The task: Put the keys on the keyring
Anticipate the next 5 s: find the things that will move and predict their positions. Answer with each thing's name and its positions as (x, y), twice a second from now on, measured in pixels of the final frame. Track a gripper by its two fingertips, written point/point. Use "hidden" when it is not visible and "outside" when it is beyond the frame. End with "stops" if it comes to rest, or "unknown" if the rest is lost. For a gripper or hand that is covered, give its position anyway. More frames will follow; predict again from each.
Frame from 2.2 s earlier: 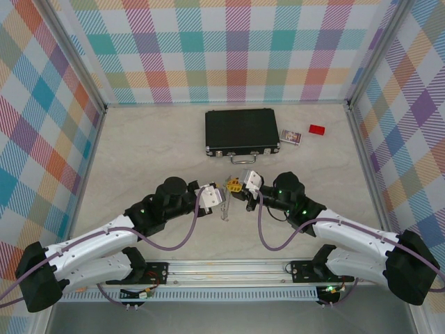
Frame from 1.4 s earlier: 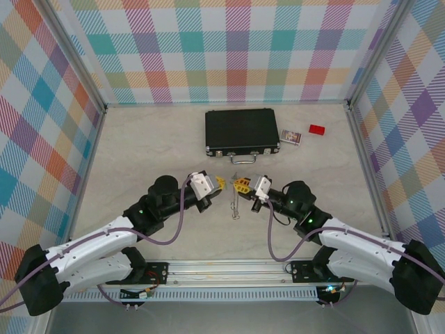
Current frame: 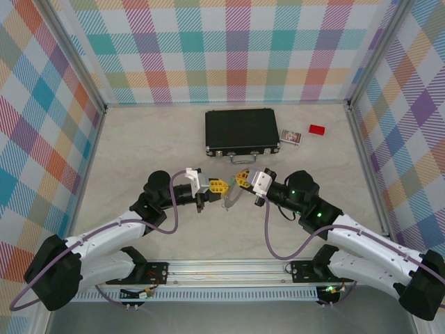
large metal keyring: (236, 189) (237, 192) (233, 195) (229, 196) (229, 195) (230, 196) (232, 195) (233, 191) (234, 185) (234, 177) (234, 171)
key with green tag: (230, 184) (231, 185) (230, 185) (230, 185) (230, 185) (230, 184) (231, 184) (231, 181) (232, 177) (234, 171) (236, 164)
robot's left gripper: (228, 187)/(228, 188) (229, 187)/(229, 187) (228, 184)/(228, 184) (229, 184)/(229, 184) (229, 184)/(229, 184) (229, 184)/(229, 184) (229, 183)/(229, 183) (230, 183)/(230, 183) (232, 179)/(234, 187) (229, 174)/(233, 183) (220, 152)/(226, 160)
robot's right gripper: (237, 177)/(237, 177) (236, 181)/(236, 181) (235, 184)/(235, 183) (234, 184)/(234, 183) (234, 183)/(234, 183) (234, 184)/(234, 184) (235, 181)/(235, 181) (235, 180)/(235, 180) (234, 174)/(234, 173) (239, 167)/(239, 167) (242, 157)/(242, 157)

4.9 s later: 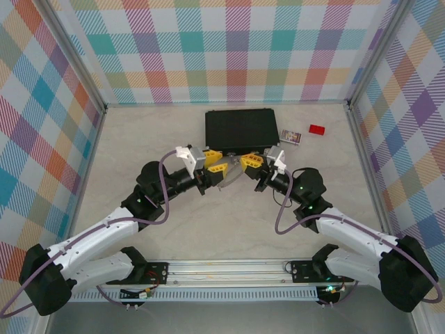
key with green tag: (236, 166) (235, 162) (232, 165) (230, 161) (231, 158) (230, 159) (229, 160) (230, 160) (230, 163) (229, 165) (228, 168)
robot's left gripper: (221, 156)/(227, 164) (220, 147)/(224, 152) (225, 148)/(228, 153) (227, 154)/(227, 154) (232, 159)/(233, 163) (222, 154)/(225, 159) (225, 151)/(227, 155) (228, 152)/(228, 153) (229, 152)/(229, 152) (230, 154)/(230, 154) (230, 156)/(230, 156)
robot's right gripper: (242, 158)/(242, 158) (237, 150)/(237, 150) (234, 151)/(234, 151) (234, 151)/(234, 151) (234, 150)/(234, 150) (234, 150)/(234, 150) (233, 150)/(233, 150) (232, 152)/(232, 152) (233, 151)/(233, 151) (233, 152)/(233, 152) (234, 154)/(236, 147)

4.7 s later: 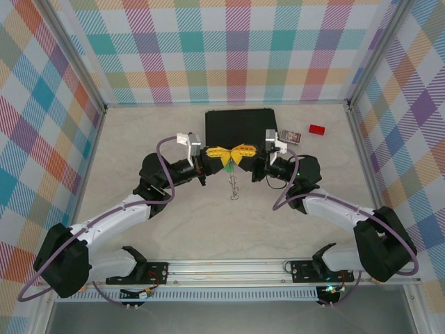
large metal keyring: (232, 174) (234, 177) (236, 183) (236, 190) (235, 193) (234, 195) (232, 194) (230, 189) (231, 182) stops
key with green tag: (229, 166) (228, 170) (227, 177) (226, 185) (229, 186) (231, 187) (231, 186) (229, 183) (228, 175) (227, 168) (227, 168)
robot's left gripper: (230, 154)/(230, 154) (230, 158)/(230, 158) (232, 168)/(232, 168) (232, 176)/(232, 176) (232, 178)/(232, 178) (232, 178)/(232, 178) (232, 180)/(232, 180) (229, 173)/(230, 177) (222, 163)/(224, 170) (223, 161)/(227, 169) (226, 163)/(229, 173)
robot's right gripper: (232, 152)/(233, 152) (239, 156)/(242, 149) (241, 167)/(244, 160) (234, 181)/(236, 175) (236, 179)/(238, 172) (234, 181)/(235, 174) (234, 182)/(234, 182) (234, 180)/(234, 180) (232, 171)/(232, 171) (233, 162)/(233, 162) (233, 163)/(233, 163)

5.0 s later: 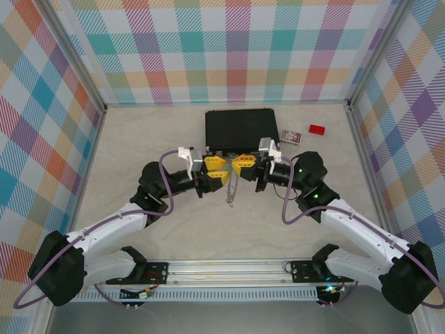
large metal keyring: (233, 180) (236, 181) (235, 178) (231, 176) (234, 177) (233, 178) (234, 179) (231, 179) (233, 181) (236, 185) (238, 191)
key with green tag: (227, 168) (234, 172) (232, 170) (236, 170) (235, 170) (232, 168) (229, 172) (229, 171) (232, 172) (233, 176) (229, 184)
robot's left gripper: (226, 163)/(229, 173) (233, 170)/(233, 170) (236, 170)/(238, 175) (221, 156)/(227, 165) (218, 154)/(224, 163) (224, 155)/(227, 162) (229, 157)/(230, 163) (232, 161)/(232, 161) (232, 162)/(232, 162) (234, 168)/(234, 168) (233, 176)/(233, 176)
robot's right gripper: (233, 163)/(233, 163) (233, 162)/(233, 162) (233, 159)/(233, 159) (235, 159)/(235, 159) (234, 160)/(234, 160) (234, 161)/(234, 161) (234, 162)/(234, 162) (234, 162)/(234, 162) (235, 165)/(237, 159) (242, 167)/(247, 157) (240, 178)/(244, 169)

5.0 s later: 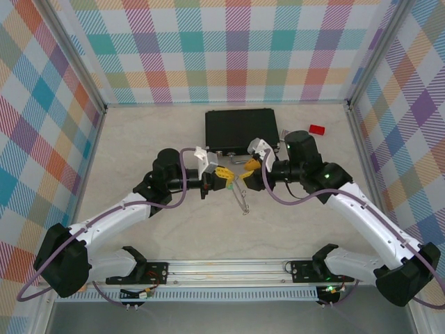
large metal keyring: (238, 191) (238, 195) (237, 197) (234, 198) (231, 198) (225, 186) (229, 183) (231, 181) (232, 180) (241, 181) (240, 181)
key with green tag: (229, 184) (229, 189) (229, 191) (230, 191) (230, 190) (227, 180) (235, 174) (232, 172) (230, 168) (232, 170) (233, 172)
robot's left gripper: (233, 176)/(233, 176) (233, 180)/(233, 181) (233, 182)/(233, 182) (233, 183)/(233, 183) (229, 173)/(230, 176) (224, 165)/(226, 171) (225, 163)/(228, 170) (229, 166)/(231, 175) (231, 171)/(232, 173) (235, 176)/(235, 176) (230, 170)/(232, 177)
robot's right gripper: (240, 178)/(244, 169) (238, 181)/(241, 174) (236, 185)/(237, 181) (235, 186)/(235, 186) (234, 186)/(234, 186) (232, 175)/(232, 175) (235, 168)/(235, 168) (236, 166)/(236, 165) (235, 166)/(235, 165) (236, 164)/(236, 164) (237, 162)/(237, 162)

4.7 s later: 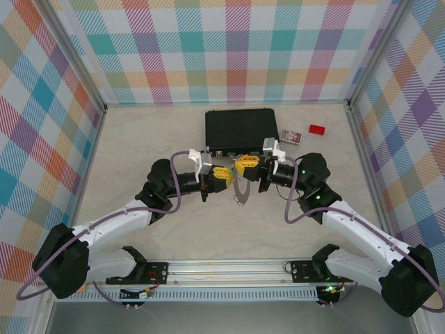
large metal keyring: (241, 180) (239, 181) (236, 183) (236, 184) (237, 185) (236, 185) (235, 184) (232, 184) (233, 186) (235, 190) (233, 197)
key with green tag: (233, 171) (234, 172) (235, 174) (235, 176) (234, 178) (231, 178) (233, 178) (231, 179) (229, 181) (230, 183) (231, 189)
robot's left gripper: (234, 176)/(235, 177) (225, 164)/(227, 171) (227, 161)/(229, 169) (230, 162)/(231, 168) (234, 164)/(234, 167) (233, 165)/(233, 165) (232, 163)/(233, 168) (232, 166)/(232, 166) (233, 168)/(233, 168) (233, 174)/(233, 174) (231, 184)/(231, 184)
robot's right gripper: (236, 163)/(236, 163) (237, 162)/(237, 162) (236, 165)/(236, 165) (235, 168)/(235, 168) (235, 169)/(235, 168) (235, 168)/(235, 168) (235, 168)/(235, 168) (235, 168)/(235, 168) (237, 172)/(239, 164) (242, 175)/(245, 166) (239, 183)/(242, 176)

